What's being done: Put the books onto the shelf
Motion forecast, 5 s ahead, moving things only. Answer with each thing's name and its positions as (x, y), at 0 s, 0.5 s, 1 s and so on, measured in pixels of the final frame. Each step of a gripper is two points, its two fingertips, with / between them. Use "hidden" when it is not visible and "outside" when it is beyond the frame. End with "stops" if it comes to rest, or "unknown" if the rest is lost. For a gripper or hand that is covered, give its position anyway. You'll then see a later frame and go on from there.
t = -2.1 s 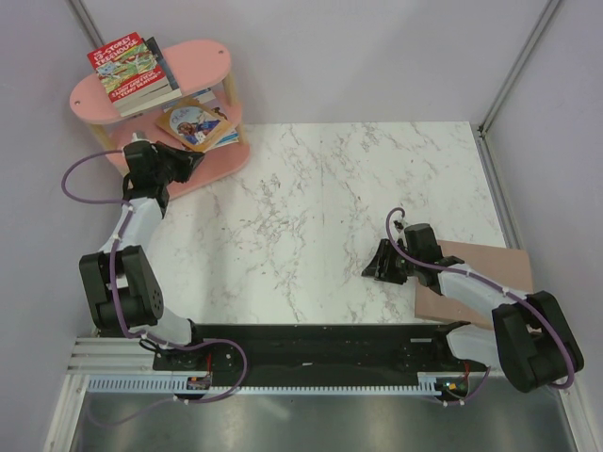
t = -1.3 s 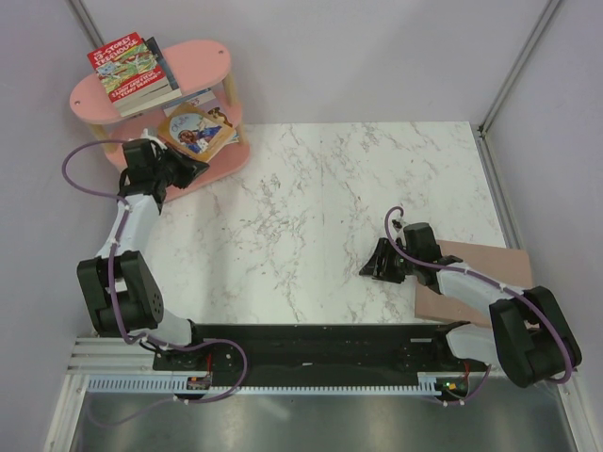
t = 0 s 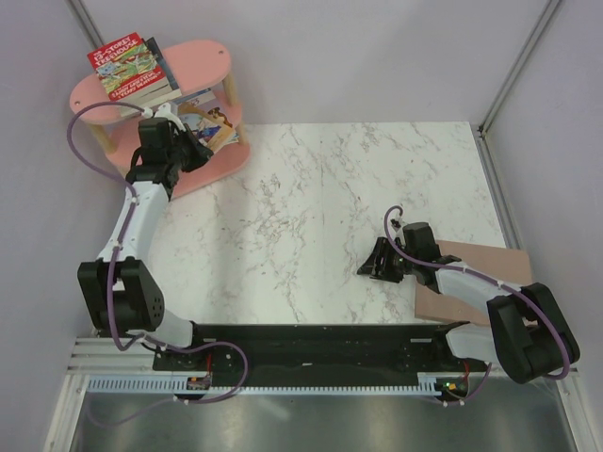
robot's left gripper: (211, 152)/(211, 152) (216, 154)/(216, 154) (208, 165)/(208, 165) (192, 164)/(192, 164) (189, 166)/(189, 166) (169, 166)/(169, 166) (171, 179)/(171, 179) (155, 164)/(155, 164) (155, 154)/(156, 152) (158, 155)/(162, 148) (143, 158)/(151, 149)

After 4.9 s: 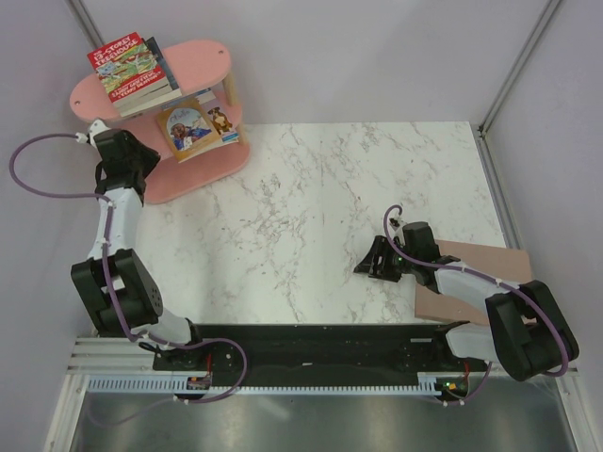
robot's left gripper: (148, 160)/(155, 152) (149, 157)/(157, 148) (151, 151)/(160, 143) (160, 153)/(164, 150) (168, 169)/(168, 169) (181, 186)/(181, 186) (210, 204)/(210, 204) (219, 193)/(218, 182) (187, 163)/(188, 156) (171, 172)/(171, 162) (168, 161)/(169, 151)
robot's right gripper: (355, 270)/(369, 274) (355, 269)/(368, 273) (355, 269)/(368, 273) (355, 269)/(368, 273) (355, 269)/(368, 273) (354, 269)/(368, 273) (352, 232)/(371, 235) (351, 222)/(374, 223) (349, 251)/(372, 252) (341, 262)/(364, 262) (338, 260)/(361, 260)

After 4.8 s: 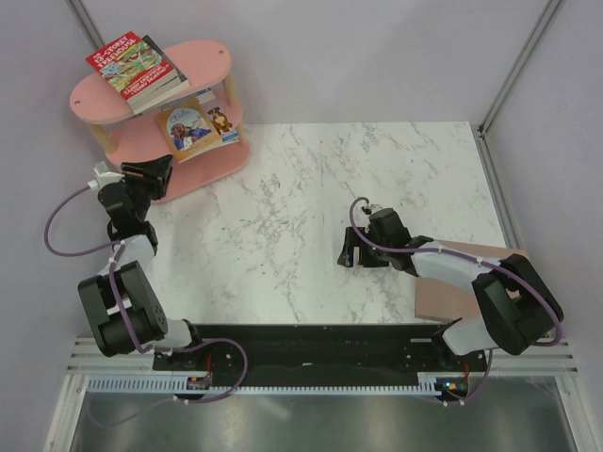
orange picture book: (187, 129) (187, 129) (187, 129) (189, 126) (191, 124) (195, 122) stops
robot's left gripper: (170, 166)/(170, 155) (174, 163)/(175, 153) (182, 161)/(184, 154) (180, 155)/(180, 155) (184, 150)/(184, 150) (190, 144)/(190, 144) (188, 143)/(188, 141) (185, 147)/(187, 131) (182, 155)/(187, 139) (206, 182)/(221, 169) (239, 211)/(266, 207)
robot's right gripper: (339, 261)/(362, 261) (338, 260)/(361, 260) (340, 261)/(363, 261) (346, 245)/(371, 244) (346, 245)/(373, 244) (349, 252)/(375, 251) (352, 251)/(379, 250) (353, 250)/(380, 249) (354, 251)/(381, 250) (355, 226)/(386, 224) (360, 228)/(391, 226)

